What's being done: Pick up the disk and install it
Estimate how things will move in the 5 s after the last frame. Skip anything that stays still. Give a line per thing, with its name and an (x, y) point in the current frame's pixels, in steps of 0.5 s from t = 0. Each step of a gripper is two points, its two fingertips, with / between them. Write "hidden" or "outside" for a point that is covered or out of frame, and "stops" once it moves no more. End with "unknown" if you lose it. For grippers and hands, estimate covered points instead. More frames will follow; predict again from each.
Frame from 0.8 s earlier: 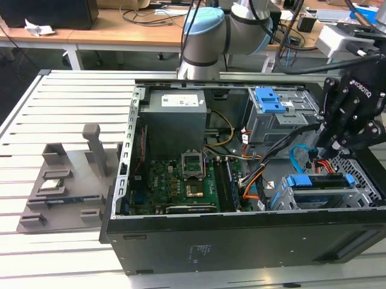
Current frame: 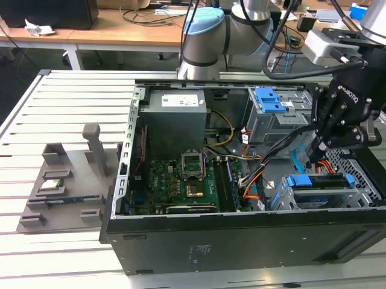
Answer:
blue SATA cable: (299, 158) (303, 160) (306, 161) (306, 161) (306, 162) (306, 162) (306, 162) (306, 162) (307, 162) stops
black Robotiq gripper: (308, 155)/(311, 162) (314, 163)/(318, 171) (319, 169)/(322, 177) (320, 172)/(323, 178) stops

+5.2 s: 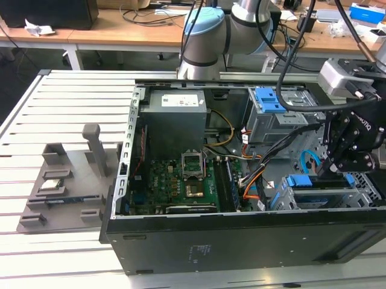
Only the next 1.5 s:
black Robotiq gripper: (317, 173)/(321, 179) (316, 172)/(320, 179) (319, 165)/(323, 173) (324, 154)/(329, 161)

